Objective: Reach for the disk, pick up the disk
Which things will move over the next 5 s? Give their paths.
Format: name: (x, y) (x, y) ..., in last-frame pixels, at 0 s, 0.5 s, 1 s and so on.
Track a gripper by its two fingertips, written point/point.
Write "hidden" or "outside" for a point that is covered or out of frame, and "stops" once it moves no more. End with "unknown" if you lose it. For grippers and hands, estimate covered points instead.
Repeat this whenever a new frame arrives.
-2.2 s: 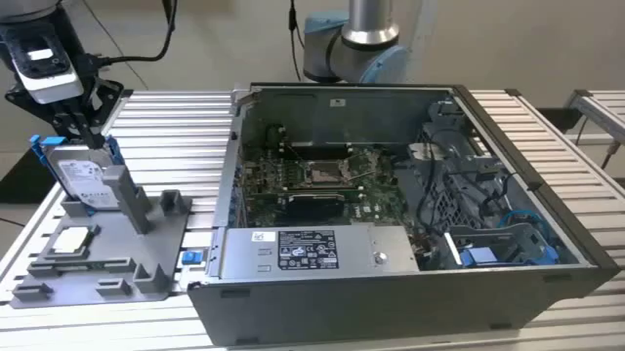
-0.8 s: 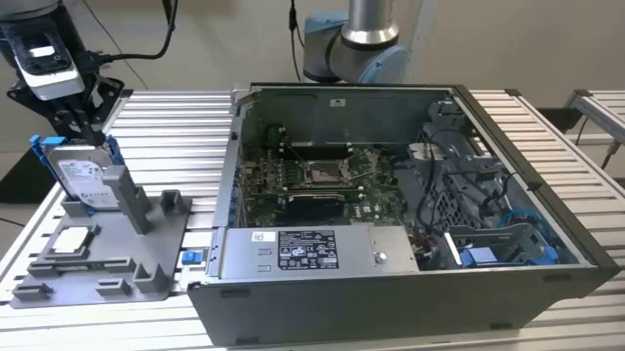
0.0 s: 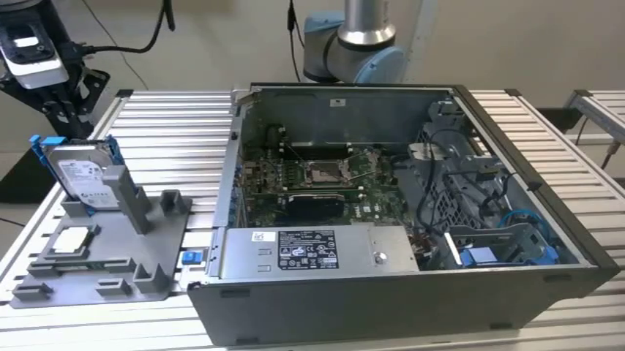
gripper: (89, 143)/(89, 143) (73, 143)/(73, 143) (58, 143)/(58, 143) (54, 143)/(54, 143) stops

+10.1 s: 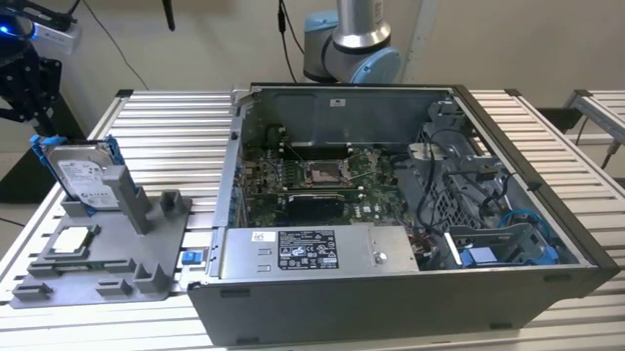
gripper: (52, 145)/(52, 145) (66, 127)/(30, 155) (71, 124)/(26, 160) (70, 127)/(30, 163) (71, 130)/(35, 167) (74, 134)/(40, 171) (75, 138)/(43, 175) (75, 141)/(46, 178) (75, 144)/(49, 181) (76, 148)/(53, 185) (78, 151)/(56, 189)

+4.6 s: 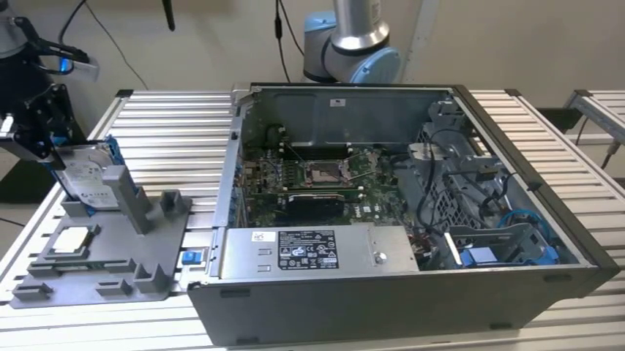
gripper: (76, 149)/(53, 186) (78, 152)/(56, 189) (81, 156)/(60, 193) (82, 158)/(62, 195) (83, 159)/(63, 197) (77, 182)/(77, 182) stops

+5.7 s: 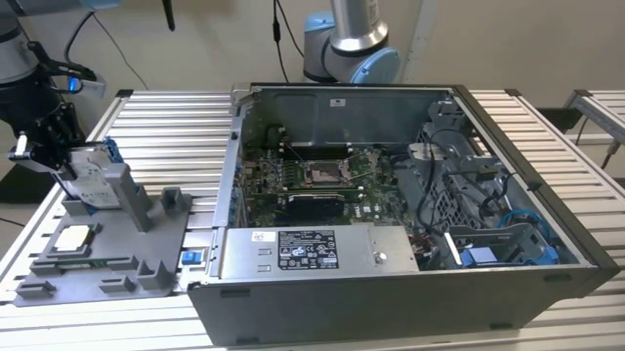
hard disk in blue caddy: (91, 175) (91, 175) (91, 175) (91, 175) (90, 174) (88, 171) (84, 163) (80, 156) (75, 148) (71, 141) (68, 135)
gripper: (77, 183)/(77, 183) (77, 183)/(77, 183) (77, 183)/(77, 183) (77, 183)/(77, 183) (76, 182)/(76, 182) (73, 177)/(73, 177) (67, 169)/(67, 169) (62, 160)/(62, 160) (57, 154)/(57, 154) (53, 147)/(53, 147) (47, 139)/(47, 139)

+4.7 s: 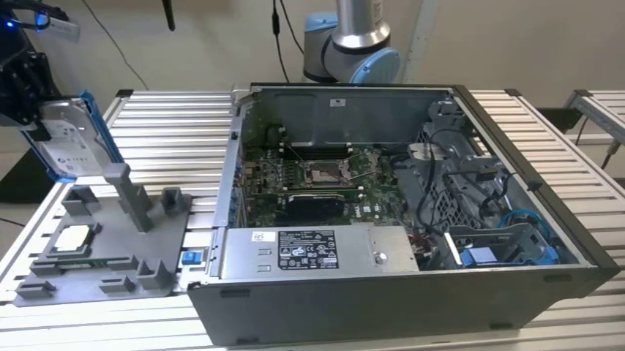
hard disk in blue caddy: (69, 137) (67, 134) (65, 130) (63, 126) (62, 123) (61, 121) (59, 119) (58, 117) (57, 115) stops
gripper: (50, 144)/(50, 144) (45, 137)/(45, 137) (43, 133)/(43, 133) (42, 132)/(42, 132) (41, 130)/(41, 130) (39, 128)/(39, 128) (38, 125)/(38, 125) (36, 123)/(36, 123) (34, 121)/(34, 121) stops

